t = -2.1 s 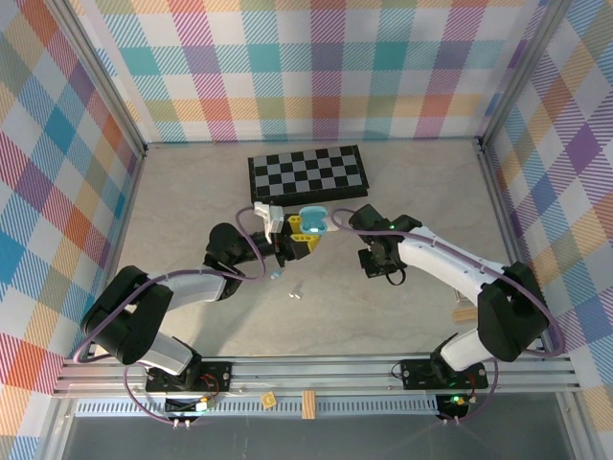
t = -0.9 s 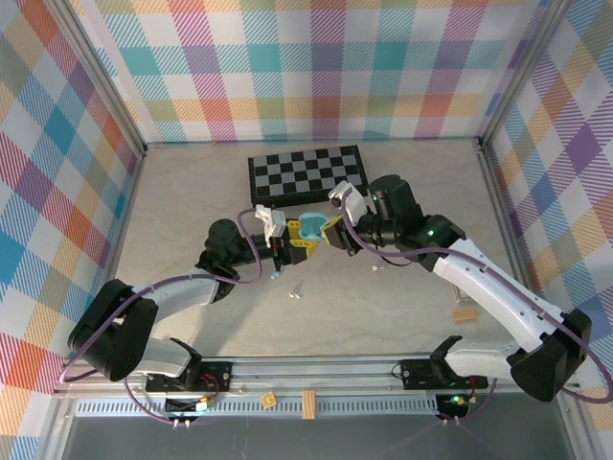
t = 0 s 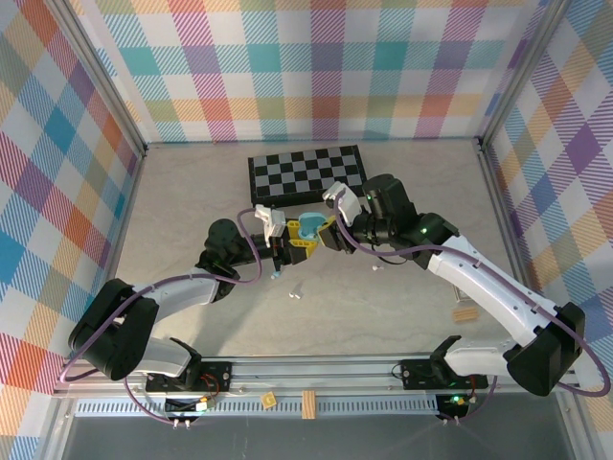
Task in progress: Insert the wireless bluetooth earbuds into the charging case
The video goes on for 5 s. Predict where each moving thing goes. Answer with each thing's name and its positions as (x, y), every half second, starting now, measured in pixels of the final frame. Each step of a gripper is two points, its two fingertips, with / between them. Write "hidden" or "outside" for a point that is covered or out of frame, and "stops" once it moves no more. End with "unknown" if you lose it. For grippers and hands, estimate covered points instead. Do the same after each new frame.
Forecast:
blue charging case: (311, 225) (308, 224) (293, 222) (284, 222) (276, 222) (272, 222) stops
blue earbud: (316, 231) (314, 230) (300, 228) (291, 228) (283, 228) (280, 228) stops
robot's left gripper: (313, 230)/(316, 242) (313, 228)/(316, 240) (296, 226)/(300, 236) (280, 219)/(284, 231) (275, 223)/(280, 236) stops
robot's right gripper: (318, 233)/(323, 227) (318, 232)/(326, 221) (340, 230)/(357, 223) (306, 241)/(322, 242) (266, 264)/(278, 262) (267, 275)/(277, 272) (273, 278)/(278, 275) (293, 272)/(299, 270) (303, 267)/(313, 265) (277, 270)/(287, 266) (279, 278)/(285, 275)

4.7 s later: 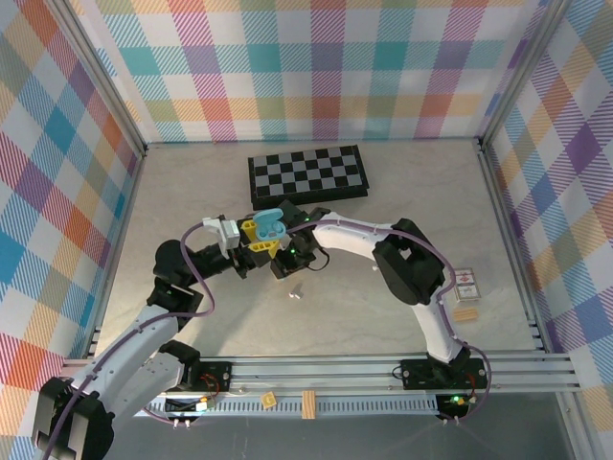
blue charging case: (269, 224) (270, 224) (274, 224) (278, 224) (279, 224) (277, 223) (276, 223) (266, 217) (253, 211) stops
blue earbud: (277, 229) (277, 229) (282, 228) (286, 229) (286, 229) (285, 228) (284, 227) (273, 222) (261, 215) stops
blue earbud: (281, 277) hidden hidden (355, 297) (342, 303) (337, 305) (337, 306) hidden hidden hidden hidden
robot's left gripper: (273, 226)/(278, 239) (273, 227)/(279, 239) (277, 226)/(283, 239) (282, 227)/(287, 240) (282, 227)/(287, 240) (281, 225)/(287, 239) (280, 225)/(285, 239) (265, 219)/(274, 230) (249, 212)/(259, 220) stops
robot's right gripper: (278, 275)/(286, 271) (281, 277)/(285, 275) (332, 275)/(338, 274) (349, 291)/(359, 292) (329, 298)/(343, 299) (320, 291)/(334, 288) (329, 305)/(341, 302) (333, 303)/(347, 295) (328, 311)/(338, 299) (332, 310)/(338, 301) (337, 305)/(340, 301)

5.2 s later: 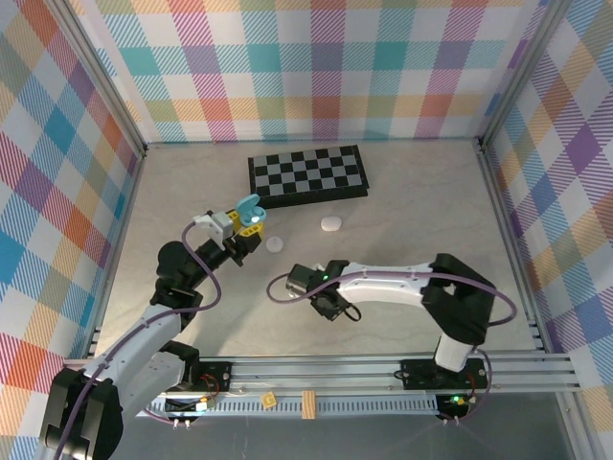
blue charging case: (250, 210) (274, 211) (295, 211) (303, 211) stops
blue earbud: (258, 213) (280, 213) hidden hidden hidden hidden (312, 217) hidden hidden hidden hidden
robot's left gripper: (251, 212)/(261, 221) (270, 211)/(279, 220) (296, 210)/(304, 221) (303, 207)/(311, 217) (307, 211)/(313, 222) (306, 211)/(312, 222) (309, 216)/(314, 228) (309, 216)/(315, 227) stops
robot's right gripper: (335, 302)/(339, 298) (336, 255)/(341, 254) (318, 211)/(322, 211) (313, 210)/(317, 210) (317, 222)/(321, 222) (315, 222)/(319, 222) (312, 207)/(315, 207) (308, 207)/(310, 206) (301, 213)/(304, 212) stops

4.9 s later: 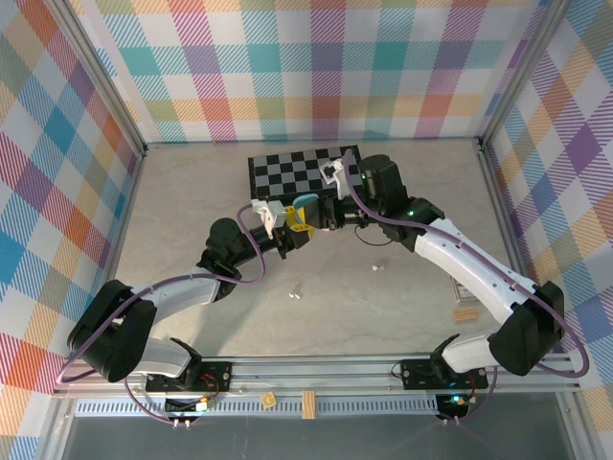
blue charging case: (306, 209) (307, 211) (307, 214) (307, 214) (306, 210) (309, 208) (312, 206) (335, 221) (350, 240) (361, 241) (361, 241)
robot's left gripper: (309, 212)/(315, 223) (309, 211)/(315, 222) (310, 215)/(316, 227) (308, 211)/(314, 223) (308, 207)/(314, 219) (309, 206)/(315, 218) (305, 198)/(319, 225) (287, 212)/(308, 241) (258, 218)/(289, 232) (227, 242)/(260, 230) (248, 247)/(278, 234)
robot's right gripper: (300, 213)/(307, 211) (310, 206)/(321, 199) (306, 193)/(325, 189) (319, 202)/(336, 202) (309, 203)/(313, 210) (307, 204)/(309, 212) (311, 206)/(313, 210) (342, 210)/(347, 214) (350, 234)/(356, 238) (358, 227)/(376, 234) (361, 220)/(379, 226)

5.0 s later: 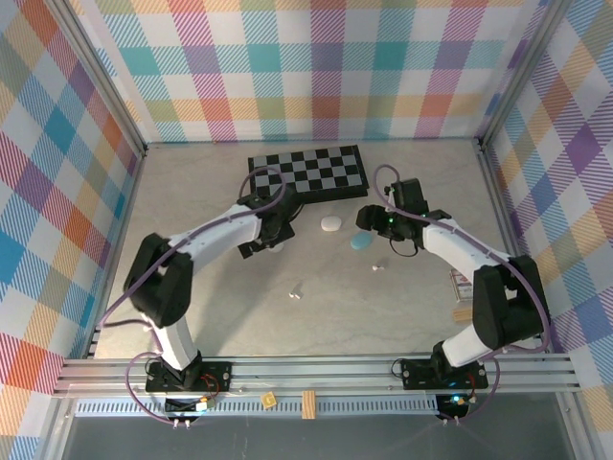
round lavender charging case: (275, 244) (275, 244) hidden hidden hidden hidden hidden hidden hidden (348, 203) (341, 205)
robot's left gripper: (249, 247)/(278, 234) (261, 252)/(285, 237) (265, 254)/(286, 240) (268, 251)/(282, 241) (275, 236)/(289, 232) (307, 228)/(319, 236) (327, 228)/(335, 241) (331, 229)/(339, 243) (323, 219)/(340, 242) (302, 200)/(324, 216) (336, 214)/(342, 231)
robot's right gripper: (361, 220)/(379, 226) (360, 227)/(378, 233) (359, 230)/(377, 235) (359, 232)/(377, 238) (359, 230)/(376, 236) (354, 215)/(368, 219) (346, 220)/(354, 224) (335, 234)/(340, 236) (340, 226)/(343, 226) (352, 202)/(354, 201) (344, 212)/(344, 209)

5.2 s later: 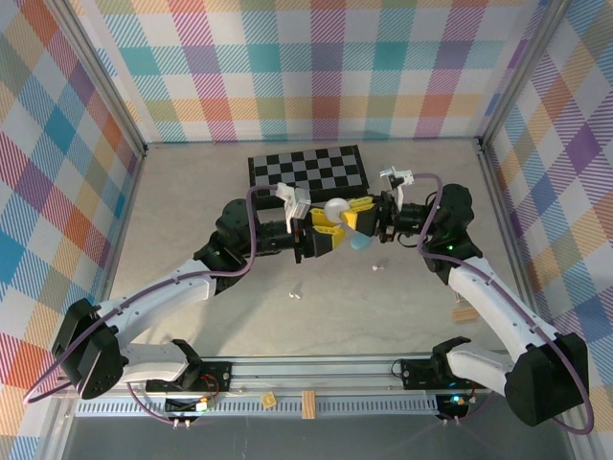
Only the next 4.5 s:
round lavender charging case: (336, 211) (336, 213) (333, 220) (331, 226) (329, 230) (329, 232) (328, 233) (326, 233) stops
robot's left gripper: (340, 221)/(344, 232) (341, 224)/(343, 231) (342, 224)/(343, 229) (337, 233)/(338, 238) (332, 240)/(333, 246) (331, 241)/(332, 247) (331, 243)/(332, 249) (332, 234)/(334, 249) (332, 231)/(334, 245) (333, 234)/(333, 239)
robot's right gripper: (342, 214)/(342, 211) (341, 217)/(341, 213) (341, 221)/(341, 217) (342, 229)/(342, 215) (330, 242)/(330, 227) (329, 242)/(329, 226) (329, 239)/(329, 225) (328, 232)/(328, 226) stops

